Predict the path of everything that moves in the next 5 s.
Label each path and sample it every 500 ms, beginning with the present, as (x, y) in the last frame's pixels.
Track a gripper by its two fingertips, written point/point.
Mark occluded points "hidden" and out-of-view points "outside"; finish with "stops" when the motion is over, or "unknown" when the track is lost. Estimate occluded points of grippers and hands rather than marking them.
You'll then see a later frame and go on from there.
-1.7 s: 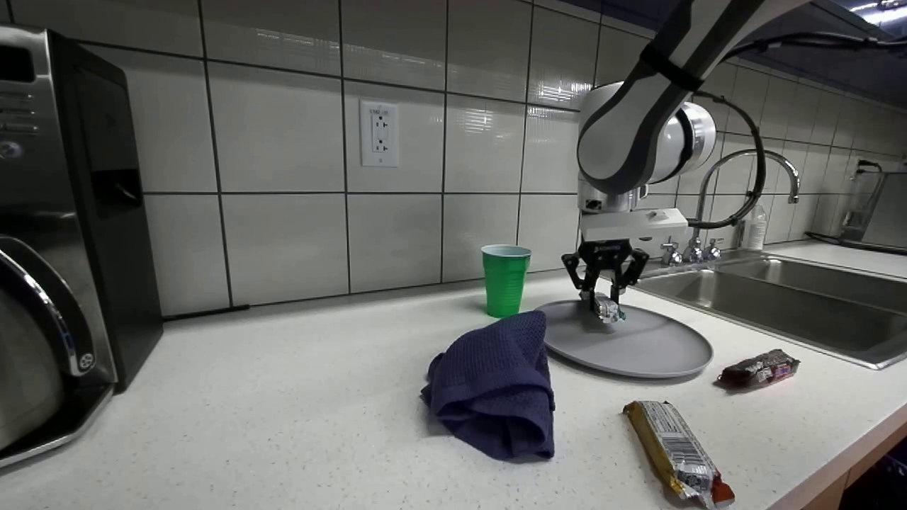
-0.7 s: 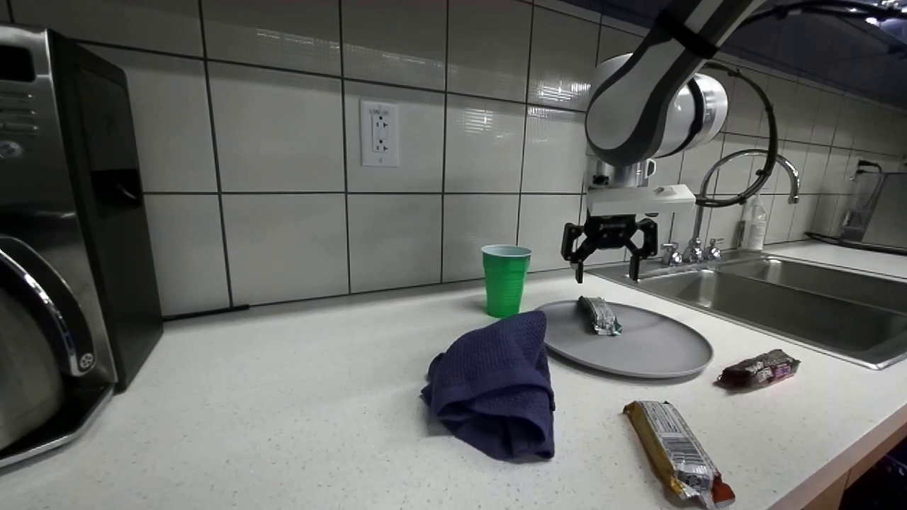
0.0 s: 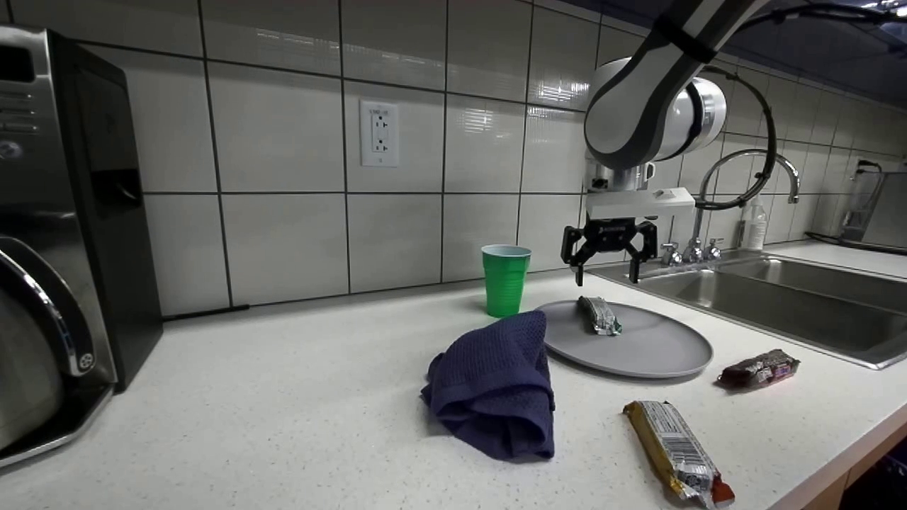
gripper: (630, 281)/(581, 285) (631, 282)/(582, 286) (640, 283)/(588, 286) (664, 282)/(606, 283) (695, 285)/(631, 281) (740, 295)/(669, 289) (764, 313)/(686, 305) (782, 330)/(700, 315) (822, 346)/(734, 325) (840, 367)/(748, 344) (844, 388)/(751, 363)

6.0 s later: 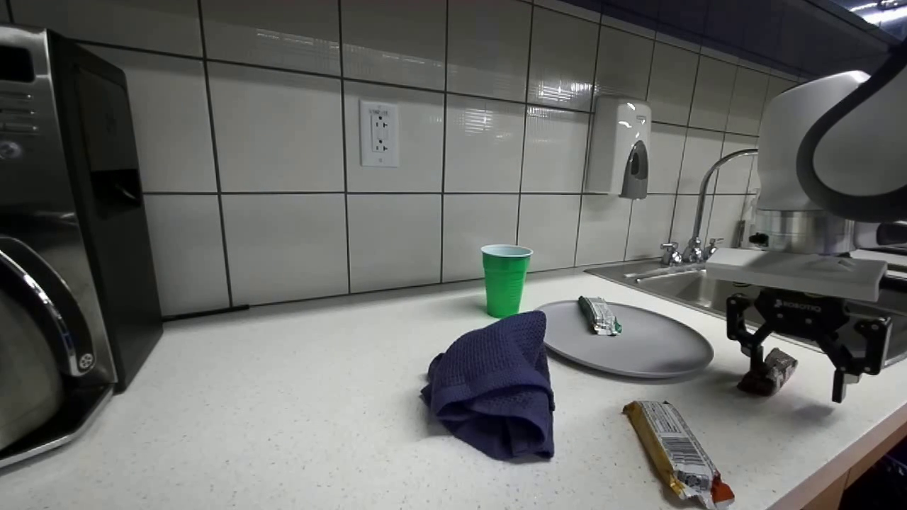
dark brown snack bar: (768, 373) (783, 378) (779, 372) (756, 348) (718, 320) (693, 322) (683, 339) stops
gripper: (837, 397)/(758, 375) (804, 392)/(779, 385) (795, 386)/(779, 382) (767, 357)/(755, 354) (727, 327)/(715, 324) (698, 326)/(687, 325) (695, 329)/(664, 326) (715, 322)/(651, 317) (715, 318)/(650, 314) (716, 319)/(650, 314) (704, 311)/(640, 305)

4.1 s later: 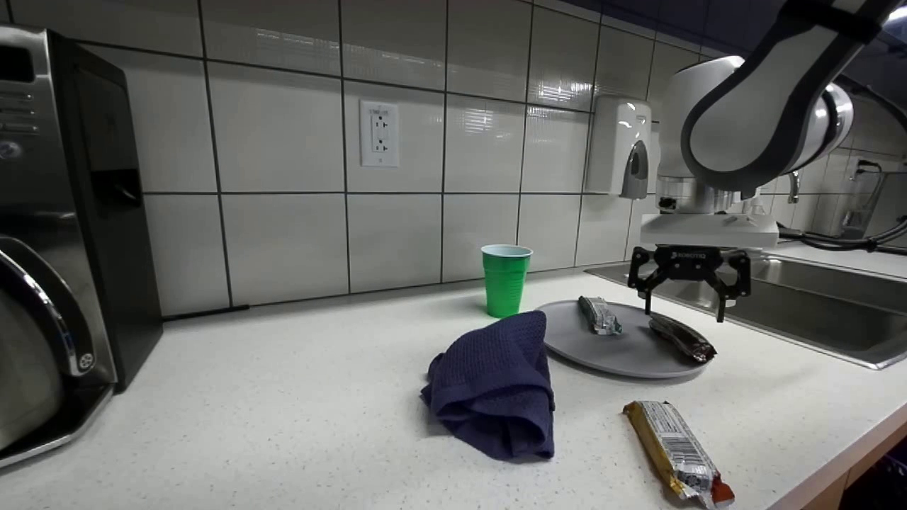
gripper: (716, 318)/(650, 314) (715, 319)/(650, 314) (703, 309)/(639, 303) (706, 298)/(639, 294) (707, 324)/(632, 316) (685, 356)/(604, 338) (665, 371)/(581, 346) (655, 375)/(572, 350) stops

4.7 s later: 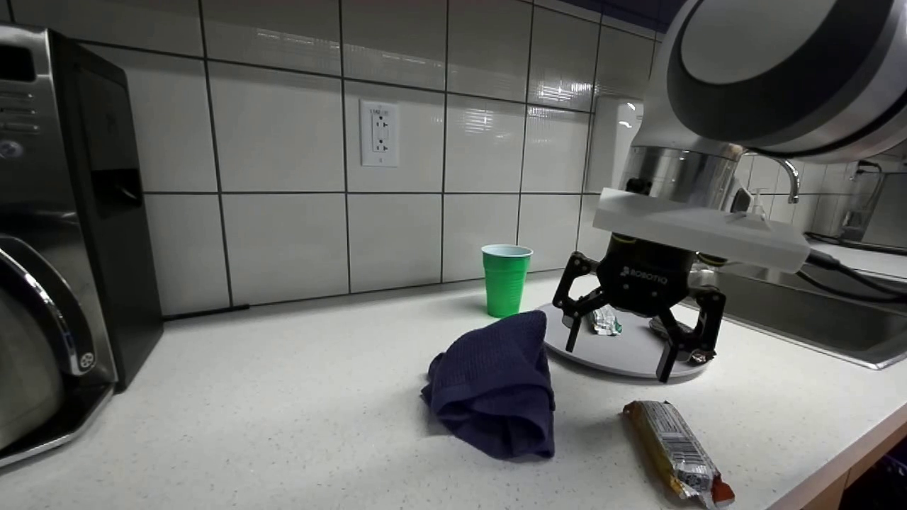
gripper: (656, 375)/(572, 351) (664, 386)/(578, 363) (690, 410)/(600, 392) (704, 421)/(612, 404) (703, 420)/(611, 403) (703, 420)/(611, 403) (703, 422)/(611, 405) (706, 429)/(614, 413) (710, 436)/(617, 421) (698, 443)/(627, 431) (682, 445)/(640, 438)

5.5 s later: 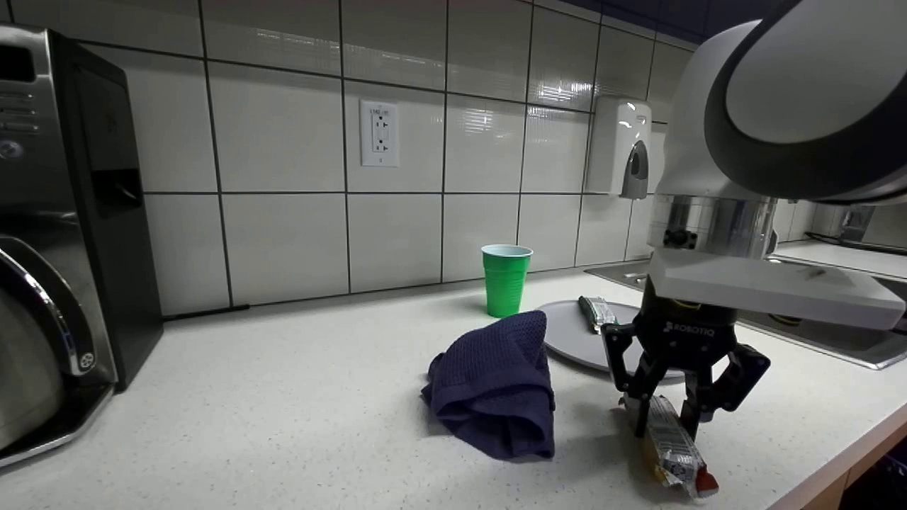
gold and silver snack bar: (667, 443) (656, 382) (647, 342) (635, 327) (619, 331) (609, 336) stops
gripper: (680, 439)/(639, 432) (668, 384)/(631, 378) (661, 340)/(628, 334) (648, 328)/(617, 321) (634, 333)/(606, 327) (622, 338)/(595, 332) (629, 340)/(588, 332) (639, 333)/(577, 321) (667, 324)/(599, 311) (712, 306)/(643, 299) (770, 286)/(708, 285)

